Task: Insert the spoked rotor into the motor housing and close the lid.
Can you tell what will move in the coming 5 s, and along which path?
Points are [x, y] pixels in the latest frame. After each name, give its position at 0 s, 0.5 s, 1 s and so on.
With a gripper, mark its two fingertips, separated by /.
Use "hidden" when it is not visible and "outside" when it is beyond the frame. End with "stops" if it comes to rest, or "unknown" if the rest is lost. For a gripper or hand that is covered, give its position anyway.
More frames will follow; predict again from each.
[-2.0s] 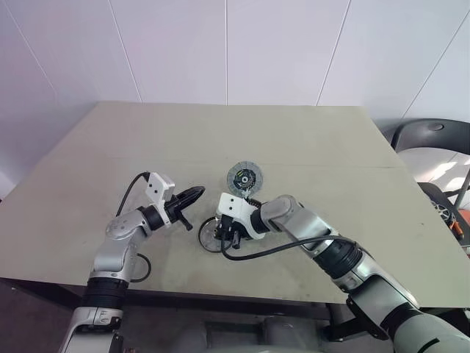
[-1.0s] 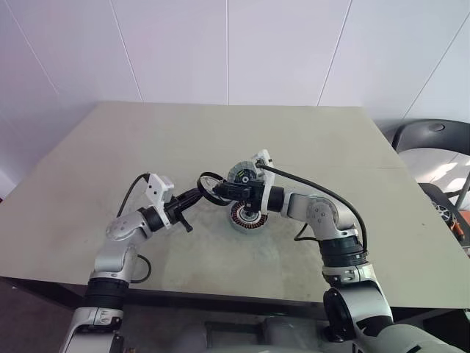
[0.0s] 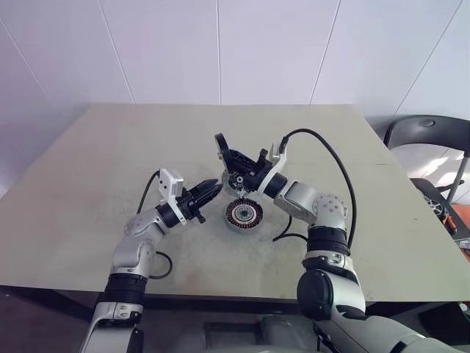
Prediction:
spoked rotor: [224, 153] [219, 151] [217, 150] [214, 151] [213, 151] [210, 153] [211, 152] [209, 157] [208, 158] [207, 160] [203, 157]
left gripper: [218, 179]/[222, 185] [213, 171]/[231, 195] [217, 163]/[231, 193] [211, 154]/[232, 183] [210, 157]/[232, 179] [209, 167]/[224, 173] [216, 174]/[220, 173] [203, 163]/[205, 161] [206, 161]/[210, 161] [206, 165]/[213, 163] [203, 161]/[213, 164]
right gripper: [223, 149]/[221, 154] [220, 146]/[218, 151] [219, 145]/[217, 150] [217, 146]/[214, 151] [215, 148]/[213, 152] [212, 149]/[210, 154] [213, 149]/[211, 153] [211, 153]/[209, 157] [210, 154]/[208, 158] stops

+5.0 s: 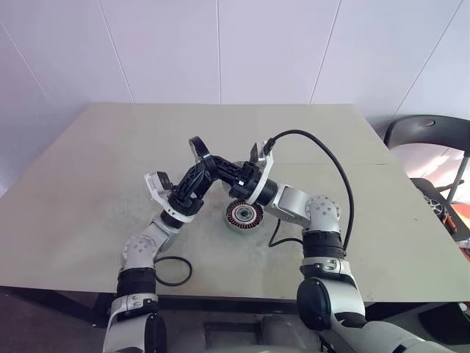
spoked rotor: [203, 157] [203, 156] [202, 149] [202, 143] [201, 145] [200, 146] [186, 156] [206, 165] [225, 183] [240, 193] [244, 200]
left gripper: [203, 161]/[213, 164] [202, 160]/[212, 163] [198, 158]/[209, 163] [194, 157]/[206, 164] [196, 153]/[207, 159] [198, 153]/[203, 155] [186, 157]/[189, 160] [206, 163]/[209, 165] [222, 177]/[223, 180] [237, 182]/[238, 184] [243, 185]/[243, 188]
right gripper: [206, 154]/[204, 159] [206, 153]/[203, 157] [206, 146]/[204, 151] [207, 139]/[205, 144] [206, 141]/[204, 146] [205, 142]/[203, 147] [203, 136]/[197, 148] [206, 140]/[203, 151] [243, 124]/[240, 136] [243, 122]/[240, 134] [255, 120]/[253, 125]

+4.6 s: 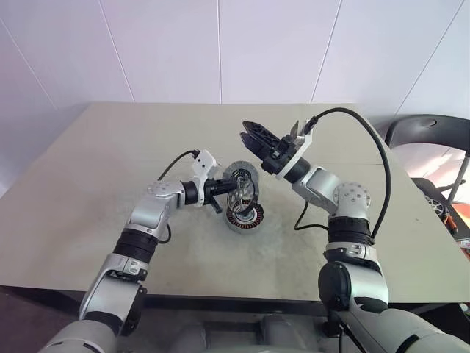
spoked rotor: [242, 195] [244, 201] [244, 206] [242, 209] [245, 211] [249, 214] stops
left gripper: [240, 182]/[241, 185] [244, 186]/[244, 189] [244, 190]/[244, 193] [242, 193]/[242, 196] [245, 193]/[247, 199] [250, 180]/[254, 192] [245, 163]/[249, 175] [226, 168]/[228, 173] [212, 169]/[213, 171] stops
right gripper: [243, 121]/[240, 133] [258, 120]/[257, 123] [261, 161]/[259, 166] [263, 200]/[259, 211] [263, 199]/[259, 210] [259, 199]/[255, 210] [255, 200]/[250, 211] [245, 203]/[240, 214] [245, 207]/[241, 218] [248, 206]/[245, 218] [257, 205]/[256, 221]

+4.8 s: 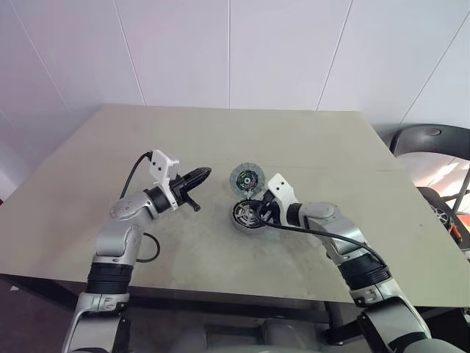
spoked rotor: [249, 214] [249, 214] [249, 214] [249, 214] [249, 213] [247, 210] [252, 206] [244, 218] [239, 222] stops
round motor housing: [249, 217] [249, 217] [249, 217] [249, 217] [249, 216] [247, 213] [251, 209] [244, 221] [238, 225] stops
grey round motor lid: [248, 180] [248, 180] [249, 180] [248, 179] [251, 179] [260, 179] [281, 184] [274, 192] [272, 201] stops
left gripper: [210, 168]/[211, 171] [208, 172]/[208, 174] [206, 175]/[206, 177] [203, 180]/[204, 182] [202, 183]/[203, 185] [201, 182]/[202, 184] [200, 182]/[201, 185] [200, 193]/[201, 196] [199, 198]/[200, 200] stops
right gripper: [256, 207]/[253, 221] [260, 203]/[259, 222] [265, 198]/[264, 224] [265, 201]/[266, 231] [258, 203]/[258, 233] [256, 198]/[258, 226] [258, 196]/[252, 221] [253, 208]/[248, 233] [235, 227]/[236, 243] [281, 174]/[282, 179] [282, 180]/[283, 184]

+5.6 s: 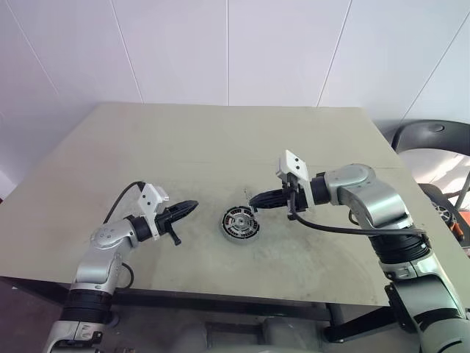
grey round motor lid: [250, 202] [239, 218] [239, 219] [239, 221] [241, 222] [242, 224] [241, 223] [242, 223] [240, 224] stops
right gripper: [250, 201]/[250, 204] [239, 224]/[237, 229] [242, 199]/[235, 216] [243, 205]/[233, 229] [242, 207]/[234, 227] [242, 210]/[236, 224] [243, 208]/[237, 234] [243, 208]/[236, 232] [243, 208]/[235, 232] [242, 213]/[234, 238] [239, 210]/[231, 234]

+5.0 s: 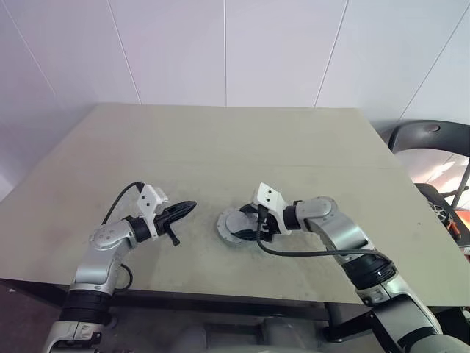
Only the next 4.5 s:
left gripper: [195, 202]/[196, 204] [196, 202]/[197, 204] [197, 200]/[198, 203] [198, 199]/[199, 201] [203, 199]/[203, 201] [224, 201]/[224, 204] [247, 208]/[247, 211] [250, 218]/[250, 220] stops
right gripper: [239, 210]/[231, 234] [239, 210]/[231, 232] [244, 210]/[236, 234] [247, 210]/[238, 235] [247, 210]/[239, 235] [246, 211]/[237, 235] [244, 210]/[235, 235] [243, 211]/[235, 235] [242, 211]/[234, 235] [262, 204]/[250, 224]

